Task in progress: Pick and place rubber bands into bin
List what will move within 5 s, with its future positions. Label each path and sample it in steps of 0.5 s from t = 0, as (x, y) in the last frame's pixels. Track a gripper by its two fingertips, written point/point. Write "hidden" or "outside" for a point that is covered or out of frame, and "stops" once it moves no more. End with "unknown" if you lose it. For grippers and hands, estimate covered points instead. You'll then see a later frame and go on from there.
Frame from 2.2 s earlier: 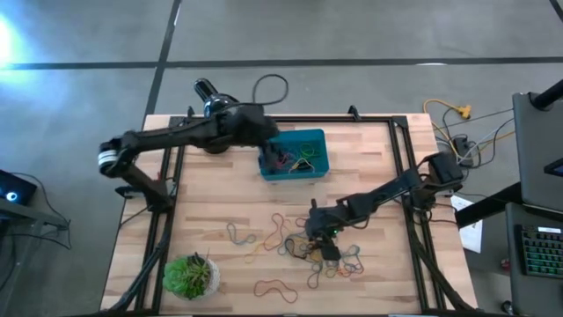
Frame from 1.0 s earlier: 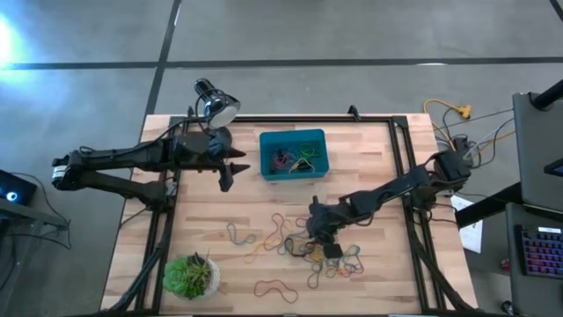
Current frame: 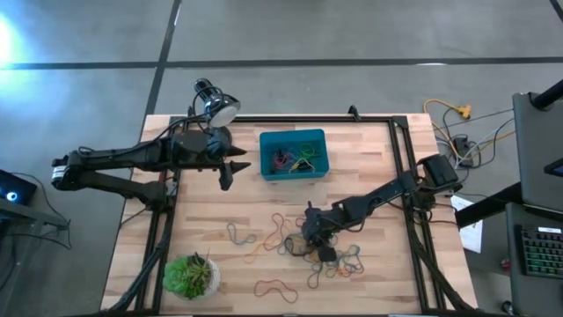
black rubber band: (298, 247) (309, 230) (314, 190) (309, 158) (306, 153) stops
red rubber band: (275, 232) (275, 232) (275, 232) (275, 232) (275, 232) (275, 232) (275, 232) (275, 232) (276, 233) (277, 231) (278, 192)
robot's left gripper: (247, 153)/(250, 163) (248, 154)/(251, 164) (260, 169)/(261, 179) (272, 196)/(272, 207) (273, 207)/(273, 218) (274, 211)/(272, 221) (274, 212)/(272, 222) (278, 215)/(275, 225) (276, 221)/(275, 225) (273, 219)/(273, 219) (282, 192)/(282, 192)
robot's right gripper: (307, 246)/(307, 244) (312, 235)/(312, 235) (316, 176)/(316, 176) (311, 150)/(311, 150) (307, 162)/(308, 158) (307, 155)/(309, 146) (321, 161)/(321, 151) (325, 182)/(326, 172) (327, 194)/(328, 183) stops

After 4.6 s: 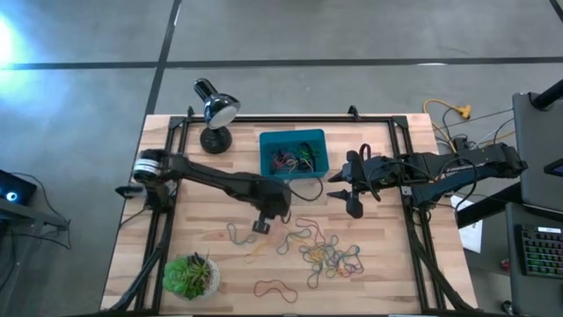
red rubber band: (277, 230) (278, 183) (281, 158) stops
robot's left gripper: (278, 214)/(278, 214) (282, 180)/(282, 180) (277, 142)/(277, 142) (279, 150)/(279, 150) (281, 147)/(283, 153) (282, 150)/(284, 158) (276, 153)/(278, 162) (273, 156)/(275, 165) (273, 157)/(275, 165) (271, 163)/(273, 171) (272, 163)/(274, 171)
robot's right gripper: (328, 193)/(328, 182) (328, 191)/(329, 180) (328, 191)/(329, 181) (331, 198)/(333, 189) (331, 199)/(334, 190) (324, 227)/(323, 217) (317, 232)/(315, 222) (316, 230)/(315, 221) (317, 222)/(318, 214) (320, 215)/(322, 210) (347, 200)/(349, 197)

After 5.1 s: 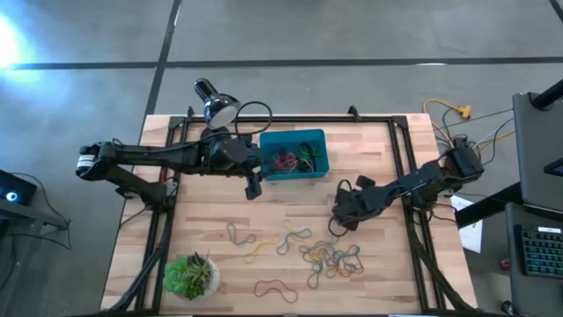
dark pink rubber band: hidden hidden hidden (346, 211) (346, 213) (345, 212) (343, 210) (334, 189) (317, 164) (301, 152) (291, 159)
robot's right gripper: (350, 202)/(351, 199) (345, 211)/(345, 211) (347, 207)/(347, 207) (346, 217)/(347, 209) (344, 220)/(348, 208) (343, 215)/(345, 209) (342, 210)/(342, 210) (331, 188)/(331, 188) (318, 148)/(318, 148) (300, 154)/(301, 153) (299, 157)/(301, 150)

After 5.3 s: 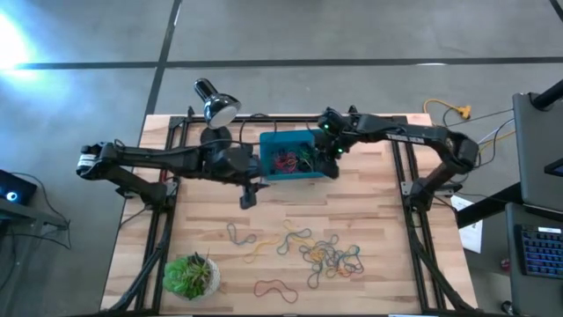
light blue rubber band: (239, 235) (239, 235) (239, 235) (239, 235) hidden hidden hidden hidden hidden hidden (295, 147)
robot's left gripper: (268, 176)/(269, 185) (259, 199)/(258, 207) (242, 224)/(238, 231) (247, 236)/(242, 243) (247, 241)/(242, 247) (247, 238)/(243, 245) (242, 240)/(240, 245) (243, 244)/(243, 245) (260, 225)/(260, 225) (286, 181)/(286, 181) (290, 144)/(290, 144)
robot's right gripper: (315, 169)/(315, 162) (341, 186)/(340, 181) (354, 195)/(354, 190) (353, 194)/(353, 189) stops

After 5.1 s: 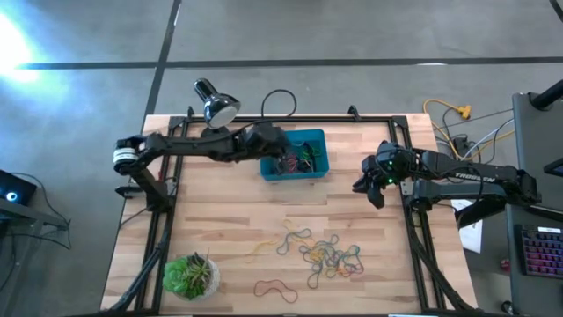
light blue rubber band: (295, 147) (295, 150) (293, 158) stops
robot's left gripper: (291, 144)/(291, 144) (291, 148)/(291, 148) (292, 145)/(293, 150) (286, 158)/(287, 166) (271, 159)/(272, 167) stops
robot's right gripper: (352, 191)/(352, 188) (352, 190)/(352, 188) (352, 190)/(352, 188) (350, 207)/(349, 204) (362, 245)/(360, 242) (357, 251)/(353, 244) (359, 253)/(355, 247) stops

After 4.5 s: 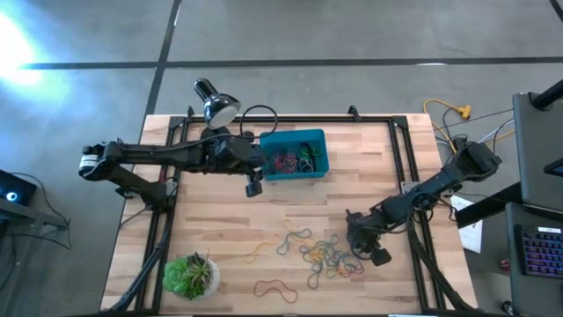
teal green rubber band: (353, 260) (353, 260) (351, 256) (342, 212) (332, 168) (315, 147) (305, 158) (304, 161) stops
robot's left gripper: (272, 161)/(273, 169) (272, 161)/(273, 169) (272, 161)/(273, 169) (272, 161)/(273, 169) (273, 160)/(274, 168) (276, 158)/(278, 166) (277, 158)/(278, 166) (276, 158)/(278, 166) (278, 166)/(279, 174) (272, 190)/(270, 198) (278, 216)/(275, 223)
robot's right gripper: (359, 253)/(357, 249) (358, 250)/(357, 250) (352, 250)/(352, 250) (339, 224)/(339, 224) (328, 163)/(328, 163) (317, 134)/(317, 134) (310, 141)/(310, 141) (304, 147)/(307, 142) (316, 159)/(316, 151) (341, 195)/(340, 186) (351, 224)/(349, 217)

